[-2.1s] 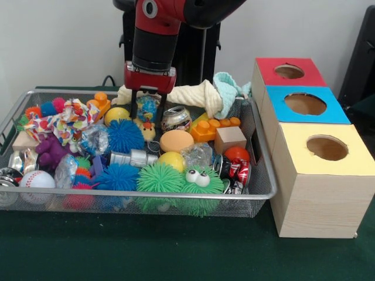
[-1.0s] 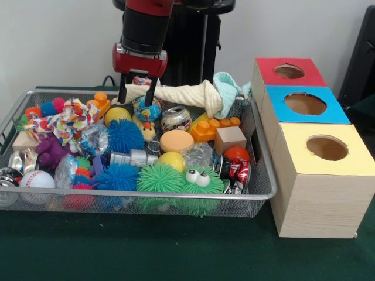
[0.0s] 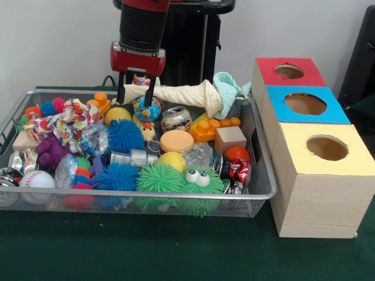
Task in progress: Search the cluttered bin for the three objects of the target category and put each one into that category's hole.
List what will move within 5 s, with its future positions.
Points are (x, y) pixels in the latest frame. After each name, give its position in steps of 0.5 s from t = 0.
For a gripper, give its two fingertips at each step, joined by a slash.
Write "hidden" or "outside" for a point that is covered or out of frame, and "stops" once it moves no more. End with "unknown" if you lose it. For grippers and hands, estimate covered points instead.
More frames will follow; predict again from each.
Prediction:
gripper: (140, 104)/(120, 101) (143, 108)/(123, 105) (145, 109)/(125, 107) (144, 116)/(125, 114) (145, 128)/(126, 125) (145, 130)/(126, 128) (149, 132)/(131, 130) (152, 133)/(134, 131) (151, 136)/(133, 133) (141, 136)/(141, 136) (145, 134)/(144, 134)

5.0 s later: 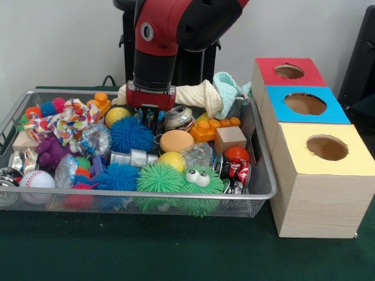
gripper: (145, 134)/(145, 134) (149, 132)/(149, 132) (148, 130)/(148, 130) (148, 126)/(148, 126) (150, 116)/(150, 116) (141, 88)/(141, 88) (138, 74)/(138, 74) (127, 85)/(127, 85) (127, 92)/(127, 92) (135, 97)/(135, 97) (142, 102)/(142, 102)

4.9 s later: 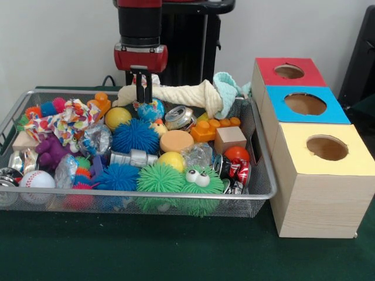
gripper: (141, 101)/(141, 101) (146, 104)/(146, 104) (155, 105)/(137, 104) (156, 105)/(138, 104) (162, 114)/(143, 113) (157, 121)/(139, 119) (151, 122)/(134, 120) (151, 123)/(133, 120) (152, 123)/(134, 121) (155, 122)/(137, 120) (162, 123)/(144, 122)

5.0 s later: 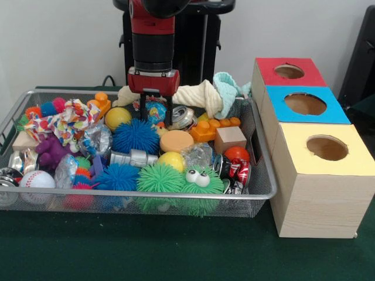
small yellow plush toy: (159, 130) (159, 131) (157, 131) (154, 133) (154, 134) (150, 132) (152, 128) (155, 113) (155, 92) (155, 79) (167, 63)
blue spiky ball with eyes: (135, 137) (135, 137) (135, 137) (133, 137) (133, 138) (133, 137) (133, 137) (137, 136) (145, 132) (145, 131) (163, 112)
globe ball: (155, 113) (157, 113) (155, 114) (152, 116) (151, 117) (152, 117) (155, 112) (159, 99) (160, 84) (155, 110) (149, 122)
gripper: (162, 123)/(144, 122) (166, 125)/(148, 124) (163, 129)/(145, 127) (155, 135)/(137, 133) (155, 136)/(137, 134) (147, 135)/(140, 135) (149, 132)/(145, 132) (156, 114)/(152, 114) (157, 88)/(152, 89) (157, 75)/(153, 75) (169, 60)/(164, 60)

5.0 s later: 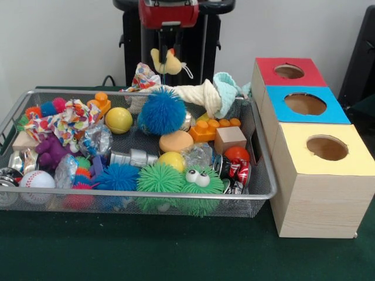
small yellow plush toy: (167, 63) (183, 40) (192, 20) (186, 22) (168, 37) (168, 43) (172, 49) (180, 58) (187, 63) (200, 63) (215, 74)
blue spiky ball with eyes: (163, 112) (179, 89) (189, 74) (180, 75) (155, 93) (156, 98) (163, 103) (172, 110) (175, 114) (189, 115) (206, 123)
gripper: (169, 60)/(164, 60) (184, 38)/(180, 39) (193, 17)/(189, 17) (189, 16)/(184, 16) (169, 32)/(163, 32) (168, 38)/(163, 37) (172, 43)/(167, 42) (180, 55)/(175, 55) (186, 57)/(181, 57) (203, 58)/(197, 58) (217, 69)/(212, 70)

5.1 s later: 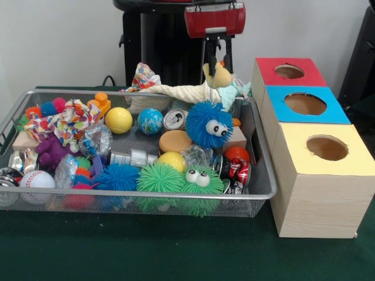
small yellow plush toy: (217, 76) (234, 88) (248, 88) (247, 81) (246, 73) (250, 69) (261, 66) (270, 64) (272, 63) stops
blue spiky ball with eyes: (210, 125) (217, 129) (222, 128) (223, 124) (223, 119) (229, 116) (236, 115) stops
gripper: (220, 73)/(215, 73) (236, 85)/(232, 86) (249, 85)/(244, 86) (248, 78)/(244, 79) (247, 71)/(242, 71) (250, 67)/(246, 67) (264, 63)/(259, 64) (271, 61)/(267, 62) (272, 62)/(268, 62) stops

